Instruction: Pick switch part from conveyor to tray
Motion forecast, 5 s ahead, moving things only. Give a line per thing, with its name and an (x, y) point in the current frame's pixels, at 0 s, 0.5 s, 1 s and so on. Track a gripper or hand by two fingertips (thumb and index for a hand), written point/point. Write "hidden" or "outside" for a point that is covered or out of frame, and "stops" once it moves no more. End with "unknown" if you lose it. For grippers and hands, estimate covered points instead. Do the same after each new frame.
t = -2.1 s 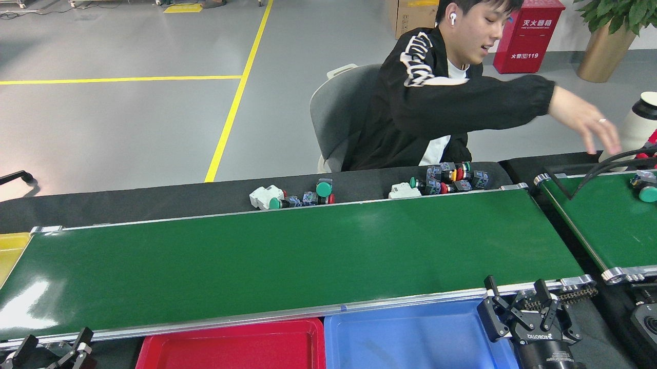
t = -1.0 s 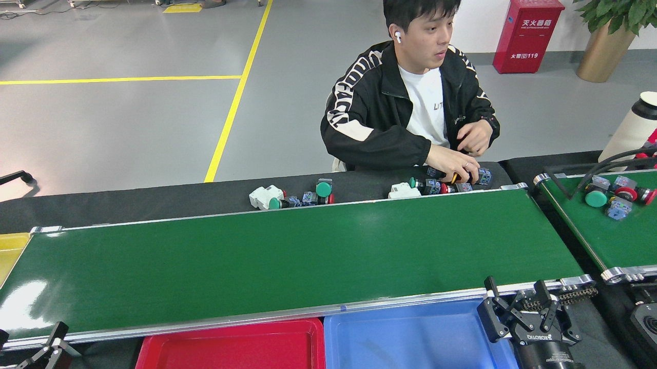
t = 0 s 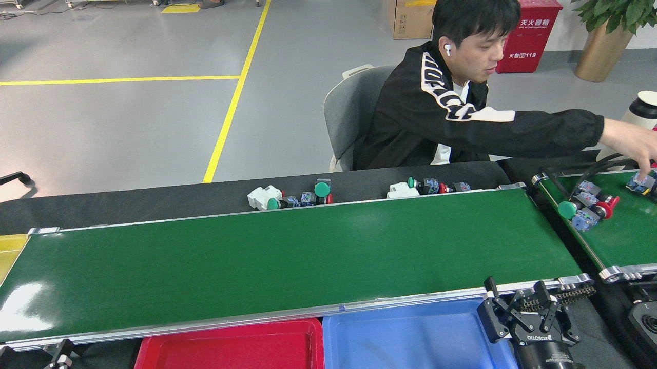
red push-button switch: (589, 216) (543, 222) (501, 215) (481, 216) (463, 219) (444, 221) (423, 223) (403, 225) (385, 226) (368, 228) (353, 230)
green push-button switch: (577, 204) (547, 192) (530, 218) (512, 224) (495, 225) (477, 222) (452, 207) hidden hidden hidden hidden
red push-button switch: (598, 199) (593, 204) (584, 213) (547, 229) (517, 232) (495, 224) (468, 206) (393, 254) (289, 348) (276, 362) (280, 362)
yellow push-button switch: (645, 186) (630, 190) (606, 191) (597, 200) (592, 211) (571, 230) (545, 241) (523, 243) (503, 245) (487, 249) (472, 254)
green push-button switch: (653, 176) (651, 181) (631, 183) (612, 186) (594, 193) (586, 202) (560, 212) (523, 219) (489, 224) (471, 228) (458, 232)
red push-button switch: hidden hidden (649, 210) (639, 216) (633, 226) (617, 234) (585, 249) (558, 260) (536, 264) (518, 269) (502, 275)
green push-button switch: (423, 186) (423, 186) (423, 186) (530, 165) (617, 166) (620, 179) (602, 186) (591, 193) (585, 199) (573, 211) (560, 223)
red push-button switch: (456, 188) (456, 188) (456, 188) (572, 162) (650, 174) (649, 196) (632, 200) (615, 205) (603, 212) (579, 221) (553, 231)
white circuit breaker: (404, 192) (404, 192) (404, 192) (404, 192) (404, 192) (407, 191) (456, 161) (539, 161) (622, 192) (622, 203) (611, 212)
white circuit breaker: (267, 197) (267, 197) (267, 197) (267, 197) (267, 197) (267, 197) (267, 197) (267, 197) (267, 197) (275, 197) (288, 198)
green push-button switch: (285, 203) (285, 203) (285, 203) (285, 203) (285, 203) (285, 203) (285, 203) (285, 203) (285, 203) (300, 202) (322, 199)
red push-button switch: (318, 199) (318, 199) (318, 199) (318, 199) (318, 199) (318, 199) (318, 199) (318, 199) (318, 199) (325, 199) (338, 199)
green push-button switch: (324, 190) (324, 190) (324, 190) (324, 190) (324, 190) (324, 190) (324, 190) (324, 190) (324, 190) (332, 190) (345, 190)
hand on the left: (639, 169)/(647, 176) (477, 157)/(512, 144) (443, 180)/(470, 178) (548, 164)/(572, 165) (573, 159)/(593, 159) (469, 177)/(480, 181) (458, 162)/(471, 162) (448, 144)/(454, 144) (392, 138)/(379, 149) (341, 168)/(316, 182) (364, 185)/(343, 202)
robot's left gripper: (17, 351)/(70, 346) (32, 359)/(84, 355) (37, 357)/(88, 353) (41, 356)/(91, 353) (45, 356)/(95, 352) (45, 354)/(95, 350) (46, 352)/(96, 349) (45, 352)/(95, 349) (45, 352)/(95, 349) (40, 353)/(90, 355) (44, 337)/(94, 339)
robot's right gripper: (539, 284)/(492, 281) (538, 283)/(491, 281) (537, 261)/(493, 256) (539, 251)/(497, 244) (530, 242)/(490, 236) (501, 235)/(478, 232) (487, 209)/(474, 208) (341, 295)/(329, 308) (310, 323)/(282, 366) (468, 247)/(426, 249) (497, 291)/(451, 290)

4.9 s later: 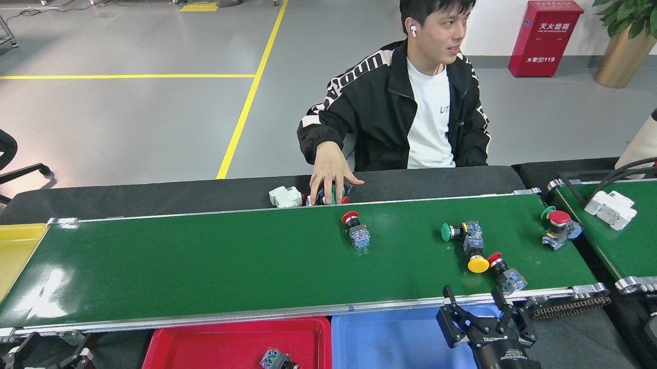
red push-button switch: (356, 230) (342, 232) (328, 232) (297, 233) (275, 235) (254, 237) (242, 235) (181, 254) (193, 343) (209, 362) (213, 359)
red push-button switch: (279, 362) (283, 361) (286, 361) (280, 362) (278, 362) (276, 362) (275, 362) (257, 366) (256, 366) (259, 366) (262, 365)
yellow push-button switch: (475, 253) (460, 256) (446, 258) (413, 257) (390, 258) (366, 259) (342, 260) (322, 263) (297, 267) (279, 268) (259, 268)
green push-button switch: (461, 232) (446, 234) (433, 236) (403, 235) (380, 236) (358, 237) (334, 238) (315, 240) (291, 243) (275, 244) (257, 244)
red push-button switch: (506, 274) (490, 278) (473, 279) (433, 284) (332, 341) (308, 347) (312, 341) (285, 338) (283, 338) (286, 337) (289, 336)
green push-button switch: (562, 222) (556, 226) (545, 231) (514, 228) (491, 228) (468, 228) (445, 228) (427, 230) (405, 232) (389, 233) (365, 228)
red push-button switch: (555, 230) (544, 236) (532, 240) (499, 237) (475, 237) (451, 238) (427, 238) (407, 240) (384, 243) (367, 245) (350, 246)
white circuit breaker: (611, 209) (613, 222) (613, 229) (558, 233) (529, 233) (505, 233) (482, 234) (463, 235) (442, 238) (426, 238) (408, 242)
white circuit breaker: (286, 198) (292, 197) (298, 197) (289, 198) (285, 198) (317, 193) (562, 150) (635, 231) (610, 236) (565, 249) (531, 256)
green push-button switch: (319, 200) (333, 197) (503, 157) (620, 214) (613, 221) (532, 234) (509, 235) (490, 236) (469, 238) (454, 241) (437, 244)
red push-button switch: (335, 199) (349, 198) (498, 147) (621, 200) (625, 214) (600, 221) (546, 222) (511, 220) (477, 225) (462, 228) (446, 232)
green push-button switch: (342, 190) (355, 190) (505, 144) (621, 190) (610, 197) (596, 198) (588, 202) (547, 223) (528, 228) (514, 232) (497, 235)
hand on the left: (362, 182)/(340, 202) (369, 192)/(355, 201) (500, 157)/(523, 151) (609, 171)/(631, 167) (419, 143)/(408, 150) (331, 190)/(312, 189) (544, 147)/(560, 134) (534, 121)/(559, 117) (407, 164)/(418, 163) outside outside
hand on the right: outside outside outside outside outside outside outside outside outside (443, 161)/(449, 167) (453, 162)/(463, 167)
robot's left gripper: (43, 341)/(93, 343) (43, 336)/(93, 339) (42, 329)/(92, 332) (138, 282)/(179, 296) (248, 250)/(286, 263) (250, 243)/(281, 251) (248, 242)/(250, 243) (178, 267)/(181, 267) (176, 342)/outside (155, 331)/(192, 356) (181, 304)/(219, 319)
robot's right gripper: (491, 287)/(446, 287) (523, 302)/(475, 299) (483, 275)/(473, 275) (448, 276)/(446, 277) (324, 337)/outside (321, 334)/outside (325, 327)/(294, 367) (359, 290)/(322, 316) (470, 311)/(427, 316) (401, 245)/(363, 255) (350, 245)/(348, 246)

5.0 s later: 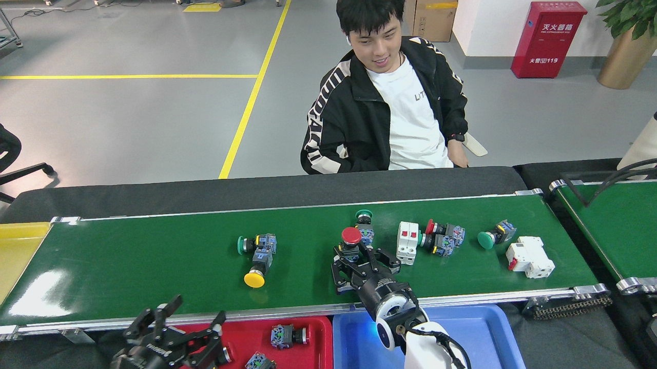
red push-button switch: (262, 365) (262, 365) (261, 365) (259, 365) (257, 366) (261, 365) (261, 364) (253, 366) stops
yellow push-button switch: (259, 268) (237, 269) (214, 263) (176, 297) (159, 342) (176, 356) (179, 357) (171, 359) (164, 363) (166, 362) (171, 360)
green push-button switch: (257, 244) (236, 245) (215, 241) (193, 244) (170, 247) (155, 245) (134, 246) (106, 251) (86, 245) (113, 252) (171, 317)
red push-button switch: (289, 336) (289, 336) (287, 336) (286, 336) (285, 338) (289, 336) (289, 335) (282, 336) (276, 338) (278, 338) (282, 337)
green push-button switch: (364, 228) (343, 229) (321, 231) (298, 233) (277, 235) (262, 235) (240, 236) (212, 239) (184, 245) (166, 246) (151, 245)
red push-button switch: (350, 246) (340, 242) (293, 324) (311, 362) (310, 364) (312, 365) (306, 360) (298, 361) (293, 362) (295, 362) (303, 361)
white circuit breaker: (408, 242) (387, 242) (362, 244) (338, 246) (316, 249) (300, 250) (276, 250) (248, 254) (219, 258) (199, 259) (183, 259)
white circuit breaker: (531, 256) (508, 257) (484, 257) (462, 258) (440, 260) (422, 263) (429, 246) (416, 235) (392, 234) (372, 236) (359, 239)
green push-button switch: (436, 244) (415, 245) (391, 245) (367, 246) (346, 248) (330, 250) (307, 250) (279, 253) (252, 257) (232, 258) (216, 259)
red push-button switch: (446, 232) (425, 232) (403, 233) (380, 236) (359, 237) (343, 238) (321, 239) (294, 241) (266, 244) (247, 245) (232, 247)
green push-button switch: (497, 235) (477, 236) (453, 236) (431, 237) (411, 239) (396, 241) (381, 237) (369, 231) (317, 261) (263, 346) (267, 358)
hand on the right: (453, 162)/(463, 167) (458, 128)/(468, 127) (430, 164)/(436, 168) (433, 165)/(439, 169) (432, 164)/(439, 168) (439, 166)/(445, 171) (438, 166)/(445, 171) (428, 164)/(434, 168) (420, 163)/(426, 167) (422, 163)/(428, 167) (429, 164)/(435, 168)
robot's left gripper: (183, 303)/(221, 319) (235, 266)/(269, 278) (223, 261)/(225, 262) (189, 293)/(192, 294) (149, 334)/(181, 360) (130, 311)/(168, 328) (95, 284)/(135, 281) (93, 267)/(132, 262) (94, 255)/(96, 254) (117, 255)/(119, 256) (184, 336)/(190, 344)
robot's right gripper: (350, 245)/(347, 246) (338, 244)/(336, 245) (309, 313)/(281, 356) (372, 272)/(339, 297) (451, 310)/(410, 318) (395, 263)/(353, 269) (404, 239)/(363, 242) (377, 224)/(367, 225) (327, 263)/(316, 272) (282, 313)/(253, 355) (444, 233)/(405, 239)

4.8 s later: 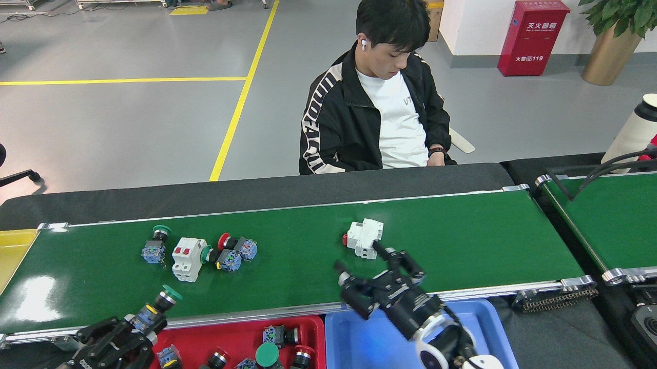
green push-button switch: (156, 309) (203, 336) (208, 355) stops
green push-button switch: (156, 245) (138, 246) (118, 247) (97, 249) (71, 253) (42, 260) (18, 262) hidden hidden hidden hidden
white circuit breaker: (189, 258) (170, 260) (148, 261) (125, 264) (98, 266) (72, 268) (66, 280) (193, 318) hidden hidden hidden
white circuit breaker: (363, 238) (348, 241) (328, 243) (307, 244) (283, 246) (255, 249) (234, 252) (215, 254) (192, 257) (172, 259) (153, 260)
green push-button switch: (222, 258) (203, 260) (182, 261) (161, 264) (134, 267) (110, 270) (96, 272) (78, 271) (54, 274) (33, 277) (13, 279)
red push-button switch: (237, 246) (221, 248) (200, 249) (178, 251) (152, 254) (128, 257) (112, 258) (94, 259) (71, 262) (50, 265) (32, 265)
robot's left gripper: (160, 318)/(162, 320) (188, 335)/outside (116, 319)/(154, 342) (49, 343)/(97, 341) (72, 281)/(114, 277) (81, 275)/(85, 275) (51, 278)/(55, 278) (194, 307)/(197, 311) outside (369, 365)/outside (190, 276)/(224, 304)
robot's right gripper: (376, 244)/(341, 264) (519, 299)/(473, 301) (525, 301)/(478, 303) (525, 303)/(479, 304) (524, 291)/(478, 291) (516, 289)/(472, 291) (515, 284)/(471, 287) (524, 283)/(479, 285) (534, 282)/(489, 283) stops

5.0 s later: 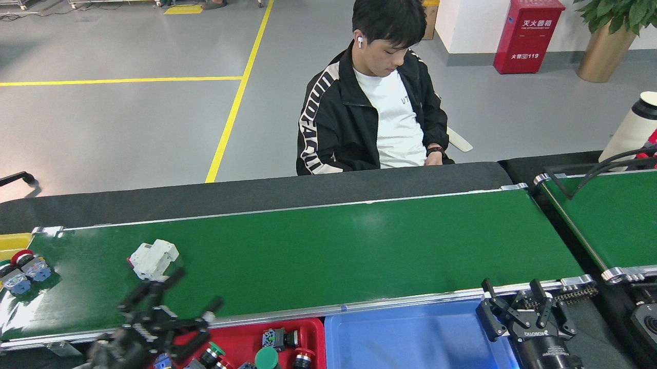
red push-button switch: (218, 367) (219, 366) (215, 367) hidden hidden hidden (233, 363) stops
red push-button switch: (249, 368) (249, 368) (246, 368) hidden hidden (242, 368) (262, 366) stops
yellow push-button switch: (164, 364) (165, 363) (161, 364) (151, 367) hidden (155, 366) (182, 356) (188, 354) (184, 355) stops
green push-button switch: (205, 359) (206, 359) (202, 360) (193, 364) (186, 367) (195, 363) (218, 353) (223, 351) (220, 352) stops
red push-button switch: (281, 339) (281, 338) (277, 340) (267, 343) (257, 346) (269, 341) (295, 335) (301, 333) (298, 334) stops
red push-button switch: (302, 363) (303, 363) (300, 363) (290, 364) (282, 365) (292, 363) (315, 360) (320, 360) (317, 360) stops
white circuit breaker: (153, 260) (131, 262) (104, 267) (64, 281) (37, 281) (126, 278) (310, 326) (410, 359) (440, 358) (452, 354) (452, 354)
green push-button switch: (12, 279) (2, 275) hidden hidden hidden hidden (16, 251) (16, 252) (12, 254) stops
red push-button switch: (32, 265) (11, 267) hidden hidden hidden hidden (33, 258) (32, 259) (27, 263) (22, 266) (20, 266)
green push-button switch: (266, 362) (267, 362) (263, 363) (252, 364) (244, 367) (255, 364) (280, 358) (286, 357) (284, 357) stops
hand on the right: (426, 163)/(432, 167) (427, 164)/(433, 168) (421, 162)/(428, 166) (407, 160)/(413, 164) (392, 159)/(398, 163) (407, 161)/(413, 165) (445, 167)/(451, 172) (454, 169)/(460, 173) (450, 169)/(456, 173) stops
robot's left gripper: (186, 275)/(220, 303) (42, 358)/(93, 356) (65, 301)/(112, 293) (50, 292)/(96, 284) (35, 292)/(40, 291) (97, 290)/(101, 291) (293, 328)/(295, 334) (410, 365)/outside (346, 308)/(373, 353) (134, 310)/(176, 325) (84, 328)/(133, 329)
robot's right gripper: (534, 282)/(488, 283) (534, 282)/(488, 282) (534, 280)/(488, 281) (547, 283)/(502, 280) (539, 280)/(496, 279) (564, 280)/(519, 277) (564, 269)/(520, 266) (560, 261)/(515, 258) (554, 256)/(510, 252) (550, 263)/(506, 263) (542, 297)/(497, 301)

